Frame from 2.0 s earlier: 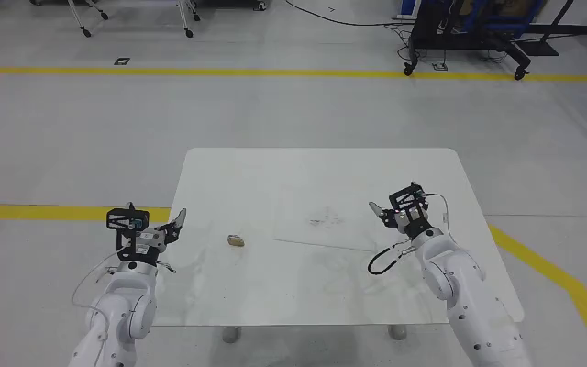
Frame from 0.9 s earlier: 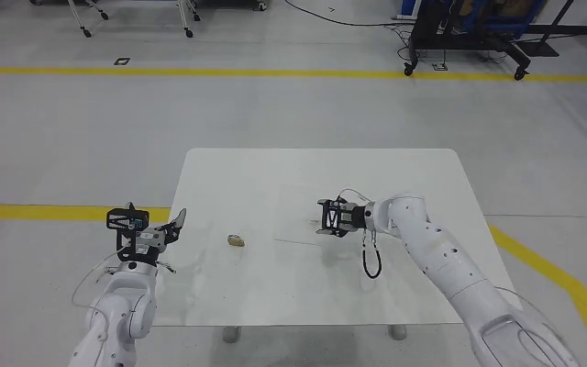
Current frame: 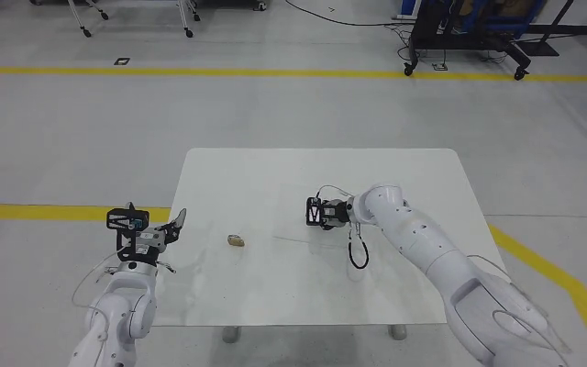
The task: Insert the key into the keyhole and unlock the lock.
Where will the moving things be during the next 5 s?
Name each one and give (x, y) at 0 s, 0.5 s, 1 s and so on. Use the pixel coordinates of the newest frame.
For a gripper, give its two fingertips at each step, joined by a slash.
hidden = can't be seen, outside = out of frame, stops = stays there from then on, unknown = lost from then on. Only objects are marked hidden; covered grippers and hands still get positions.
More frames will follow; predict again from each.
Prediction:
small silver key: hidden (317, 208) (334, 208) (323, 193) (313, 193) (286, 196) (278, 206) (272, 210) (271, 207) (270, 205) (268, 209)
robot's left gripper: (133, 204)/(192, 210) (133, 204)/(192, 210) (133, 204)/(192, 210) (179, 185)/(226, 203) (255, 215)/(261, 235) (263, 211)/(261, 220) (266, 209)/(268, 214) (270, 210)/(273, 213) (273, 210)/(273, 210) (265, 202)/(265, 202) (264, 203)/(264, 203)
robot's right gripper: (308, 219)/(308, 219) (315, 207)/(315, 206) (334, 206)/(334, 205) (324, 189)/(324, 189) (316, 187)/(316, 186) (290, 187)/(290, 187) (280, 197)/(279, 197) (274, 199)/(274, 199) (272, 199)/(272, 199) (272, 201)/(272, 201) (268, 211)/(268, 211)

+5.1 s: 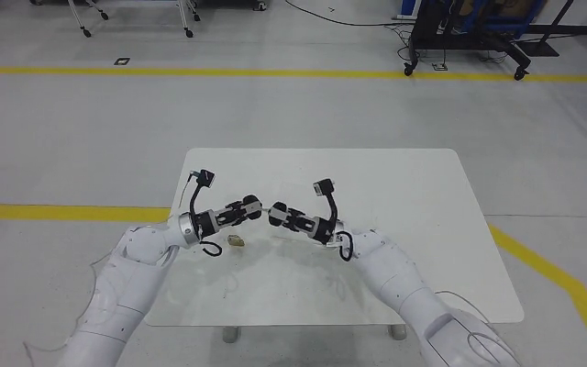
small silver key: (268, 210) (304, 185) (314, 183) (314, 183) (314, 183) (314, 183) (314, 183) (314, 181) (316, 175) (316, 165) (311, 149)
brass padlock: (236, 240) (236, 240) (236, 240) (236, 240) (236, 240) (236, 240) (237, 242) (244, 232) (259, 224) (273, 215) (278, 215)
robot's left gripper: (264, 203)/(264, 203) (228, 202)/(245, 219) (212, 204)/(242, 235) (226, 215)/(238, 261) (237, 232)/(240, 250) (239, 240)/(239, 241) (240, 239)/(240, 239) (241, 225)/(241, 225) (265, 206)/(266, 206) (278, 202)/(278, 202) (282, 208)/(281, 208)
robot's right gripper: (269, 210)/(269, 210) (307, 186)/(307, 186) (317, 184)/(317, 184) (317, 184)/(317, 184) (317, 184)/(317, 184) (317, 184)/(317, 184) (317, 184)/(317, 184) (317, 184)/(317, 184) (324, 174)/(324, 174) (320, 167)/(319, 167) (317, 148)/(317, 148)

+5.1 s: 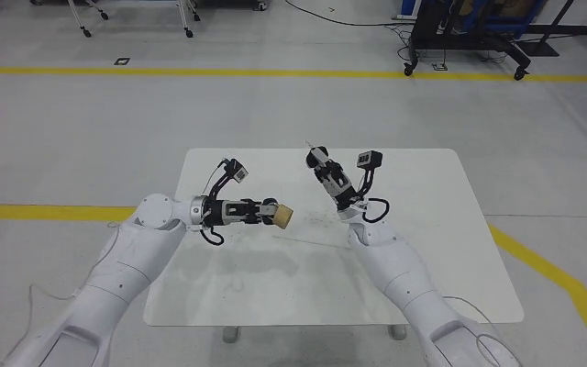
small silver key: (310, 146) (286, 176) (278, 195) (280, 199) (282, 202) (272, 219) (279, 221) (283, 231) stops
brass padlock: (279, 216) (273, 211) (264, 210) (262, 207) (266, 205) (270, 217) (274, 221) stops
robot's left gripper: (282, 210)/(282, 210) (273, 206)/(273, 205) (272, 203)/(272, 203) (274, 201)/(274, 200) (275, 195)/(275, 194) (282, 211)/(282, 210) (283, 219)/(283, 219) stops
robot's right gripper: (313, 148)/(313, 148) (292, 174)/(292, 174) (278, 204)/(277, 204) (282, 199)/(282, 199) (291, 199)/(291, 199) (273, 225)/(273, 224) (282, 220)/(282, 219) (286, 234)/(286, 234) stops

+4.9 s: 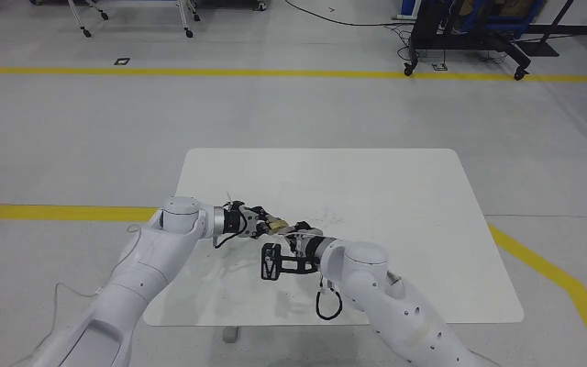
small silver key: (280, 231) (281, 231) (282, 231) (282, 231) (282, 228) (285, 224) (286, 215) (287, 214) (286, 216) (283, 210) (284, 210)
brass padlock: (277, 224) (278, 225) (278, 225) (278, 226) (278, 224) (280, 218) (280, 209) (281, 208) (280, 209) (277, 201) (278, 202)
robot's left gripper: (284, 222)/(284, 221) (284, 222)/(284, 221) (284, 223)/(284, 222) (284, 224)/(284, 223) (284, 224)/(284, 224) (284, 219)/(284, 218) (281, 201)/(281, 201) (285, 203)/(286, 203) (287, 207)/(287, 207) (280, 191)/(280, 191) (282, 195)/(282, 195)
robot's right gripper: (284, 232)/(284, 232) (282, 232)/(282, 232) (282, 233)/(282, 233) (283, 232)/(283, 231) (284, 227)/(284, 227) (286, 250)/(292, 200) (286, 261)/(295, 206) (283, 234)/(283, 233) (284, 228)/(284, 228) (287, 233)/(299, 204) (280, 222)/(292, 200)

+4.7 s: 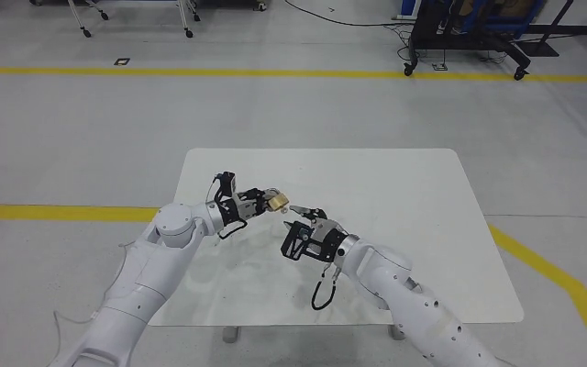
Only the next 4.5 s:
small silver key: (283, 209) (284, 211) (290, 208) (283, 213) (278, 218) (275, 225) (276, 234) (273, 229) stops
brass padlock: (277, 200) (278, 203) (282, 201) (278, 202) (274, 206) (272, 214) (271, 226) (271, 218) stops
robot's left gripper: (281, 193)/(281, 193) (283, 196)/(283, 195) (285, 195)/(285, 194) (281, 187)/(281, 187) (279, 194)/(279, 194) (269, 208)/(270, 208) (271, 217)/(271, 217) (267, 210)/(289, 207) (253, 206)/(281, 196) (222, 182)/(261, 188)
robot's right gripper: (284, 225)/(294, 204) (281, 219)/(290, 202) (290, 208)/(290, 208) (286, 217)/(291, 209) (290, 246)/(316, 197) (325, 216)/(357, 180) (333, 217)/(366, 181) (334, 218)/(367, 181) (334, 218)/(367, 181) (370, 199)/(405, 160)

